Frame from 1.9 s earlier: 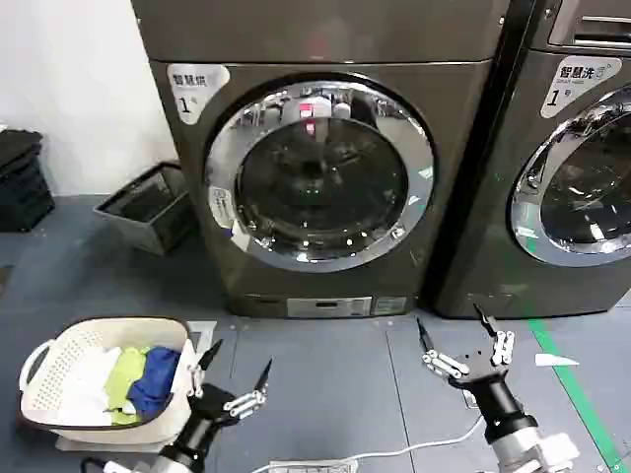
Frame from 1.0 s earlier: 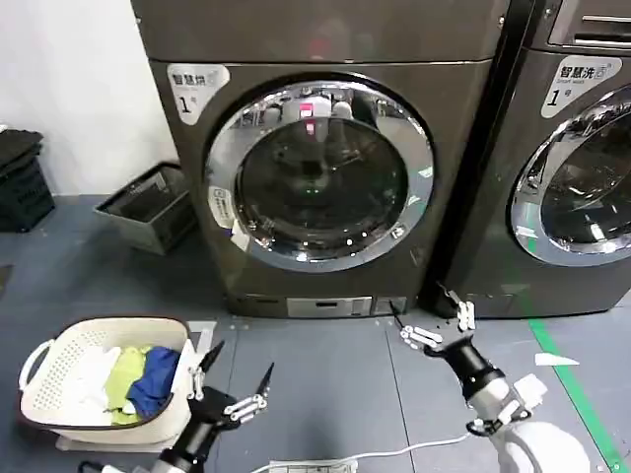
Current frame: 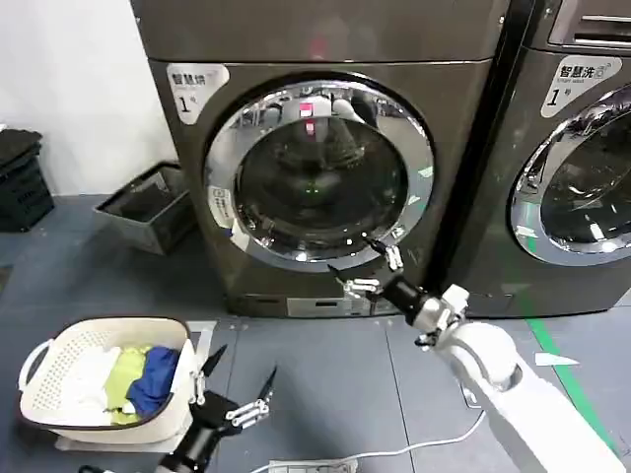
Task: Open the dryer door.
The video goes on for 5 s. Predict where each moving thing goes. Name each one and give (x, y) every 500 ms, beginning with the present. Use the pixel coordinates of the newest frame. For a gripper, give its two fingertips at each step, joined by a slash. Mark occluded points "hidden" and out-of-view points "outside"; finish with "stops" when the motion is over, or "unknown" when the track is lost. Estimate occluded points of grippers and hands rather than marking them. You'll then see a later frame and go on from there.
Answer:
left gripper: (227, 344)/(277, 366) (220, 344)/(270, 366) (217, 344)/(268, 366) (215, 344)/(266, 366) (213, 345)/(265, 366) (213, 345)/(265, 365) (213, 343)/(265, 363) (213, 341)/(264, 361) stops
right gripper: (327, 264)/(362, 236) (301, 245)/(336, 223) (285, 241)/(319, 217) (269, 236)/(302, 211) (253, 232)/(287, 206) (236, 225)/(274, 201) (224, 222)/(261, 199) (213, 223)/(246, 198) (206, 227)/(239, 200) (204, 230)/(237, 203) (202, 237)/(234, 206)

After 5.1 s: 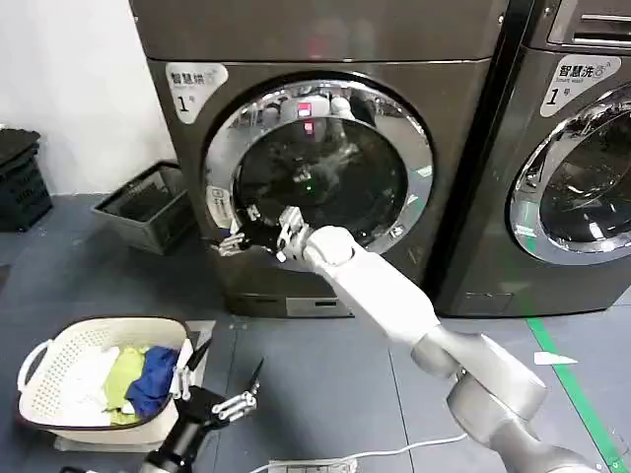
round chrome-rimmed glass dryer door: (319, 175) (317, 179) (314, 184) (314, 190) (316, 200) (321, 212) (329, 223) (339, 234) (347, 240) (366, 248) (391, 258)
left gripper: (211, 337)/(263, 358) (200, 328)/(252, 345) (183, 314)/(236, 327) (157, 294)/(206, 307) (141, 280)/(189, 294) (148, 272)/(194, 289) (166, 266)/(211, 285) (198, 261)/(239, 284) (242, 267)/(273, 303) (282, 267)/(310, 309) (320, 264)/(349, 306)
right gripper: (201, 238)/(234, 207) (199, 249)/(230, 212) (199, 264)/(230, 221) (206, 284)/(235, 236) (218, 308)/(243, 255) (231, 333)/(256, 275) (250, 356)/(275, 293) (296, 362)/(312, 299) (364, 336)/(392, 288) outside outside

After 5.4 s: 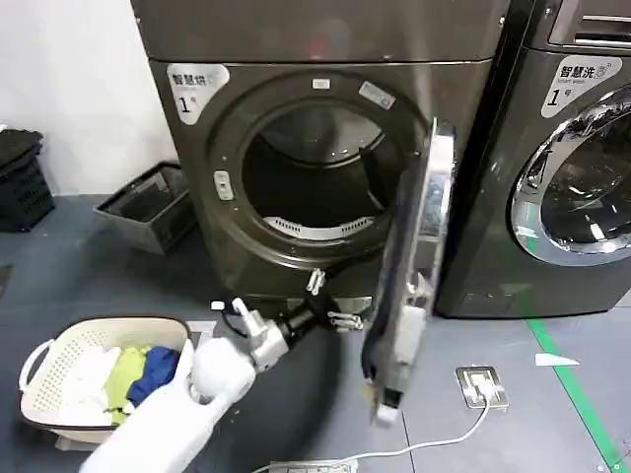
round chrome-rimmed glass dryer door: (412, 266) (460, 273) (509, 280) (530, 267) (543, 252) (543, 240) stops
left gripper: (351, 261)/(381, 305) (391, 263)/(420, 307) (431, 264)/(460, 309) (467, 257)/(500, 301) (491, 250)/(525, 292) (484, 248)/(516, 290) (455, 258)/(488, 300) (427, 267)/(460, 309) (362, 274)/(400, 311) (252, 269)/(297, 291) (180, 258)/(223, 267)

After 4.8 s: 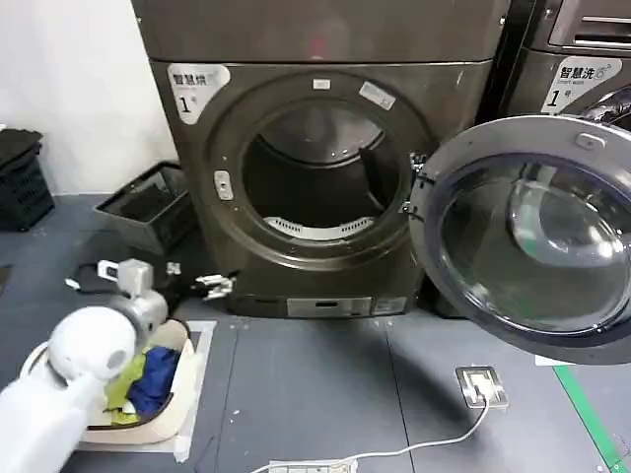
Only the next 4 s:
left gripper: (195, 258)/(240, 272) (158, 258)/(197, 259) (117, 311)/(144, 314) (103, 359)/(122, 363) (108, 375)/(126, 381) (115, 376)/(133, 382) (120, 377)/(138, 383) (121, 375)/(139, 381) (122, 371)/(140, 377)

